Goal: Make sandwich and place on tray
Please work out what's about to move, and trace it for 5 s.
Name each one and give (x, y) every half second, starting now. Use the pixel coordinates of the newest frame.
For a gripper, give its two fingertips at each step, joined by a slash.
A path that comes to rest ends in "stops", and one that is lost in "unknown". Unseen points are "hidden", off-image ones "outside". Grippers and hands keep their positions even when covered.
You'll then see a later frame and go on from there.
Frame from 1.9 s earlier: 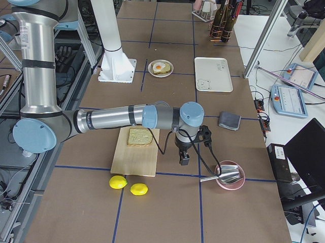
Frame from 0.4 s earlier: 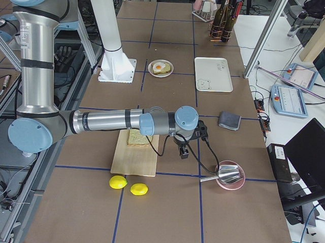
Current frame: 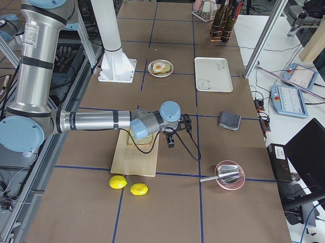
top bread slice: (140, 137) (140, 137) (140, 137) (140, 137) (140, 137) (140, 137) hidden hidden hidden (162, 67) (162, 66)
robot's right gripper: (167, 128)/(170, 144) (151, 128)/(151, 143) (145, 133)/(144, 147) (142, 138)/(141, 149) (141, 140)/(140, 147) (140, 143)/(140, 144) (140, 138)/(140, 139) (143, 123)/(143, 124) (160, 94)/(160, 94) (165, 68)/(165, 68) (161, 63)/(161, 63)

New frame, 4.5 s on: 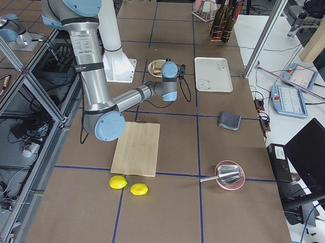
robot's left gripper: outside outside outside outside outside outside outside (182, 6)/(181, 8) (173, 28)/(173, 30) (161, 45)/(162, 48) (160, 54)/(160, 56)
robot's right gripper: (166, 69)/(166, 69) (161, 63)/(161, 63) (162, 64)/(162, 64) (162, 64)/(162, 64) (162, 65)/(162, 66) (162, 63)/(162, 69) (163, 60)/(163, 69) (170, 57)/(169, 69) (172, 68)/(169, 81) (171, 80)/(169, 93) (171, 81)/(169, 94)

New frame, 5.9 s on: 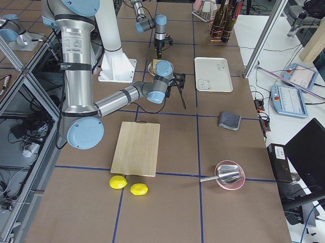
top bread slice: (161, 65) (161, 64) (160, 64) (161, 64) (174, 65) (192, 66) (211, 68) (213, 70) stops
round white plate: (160, 68) (160, 68) (160, 68) (161, 68) (173, 69) (191, 70) (209, 71) (211, 72) stops
bread slice with fried egg: (161, 68) (161, 68) (160, 68) (161, 67) (173, 68) (191, 70) (209, 71) (211, 73) stops
robot's left gripper: (159, 59)/(159, 61) (157, 61)/(158, 62) (157, 61)/(157, 61) (157, 60)/(157, 60) (164, 61)/(165, 61) (184, 66)/(184, 66) (198, 68)/(198, 68) (201, 68)/(201, 68) (200, 68)/(202, 68) (196, 64)/(198, 64) (181, 47)/(182, 47)
robot's right gripper: (171, 82)/(169, 94) (171, 82)/(169, 94) (171, 81)/(169, 94) (170, 82)/(168, 95) (171, 86)/(168, 99) (172, 86)/(168, 100) (172, 86)/(168, 99) (171, 86)/(168, 99) (172, 86)/(168, 99) (172, 86)/(169, 99) (177, 91)/(174, 105)

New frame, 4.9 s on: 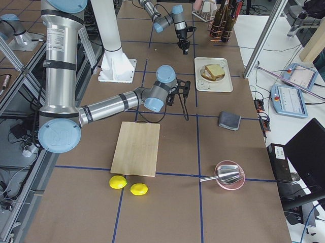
robot's left gripper: (184, 52)/(186, 52) (178, 29)/(179, 30) (181, 9)/(180, 10) outside outside outside outside outside stops
robot's right gripper: (176, 89)/(173, 103) (180, 104)/(180, 119) (177, 123)/(181, 139) (174, 133)/(179, 149) (173, 136)/(176, 153) (172, 137)/(176, 154) (171, 138)/(175, 155) (170, 137)/(174, 154) (168, 141)/(170, 158) (164, 147)/(166, 164) (165, 144)/(168, 161)

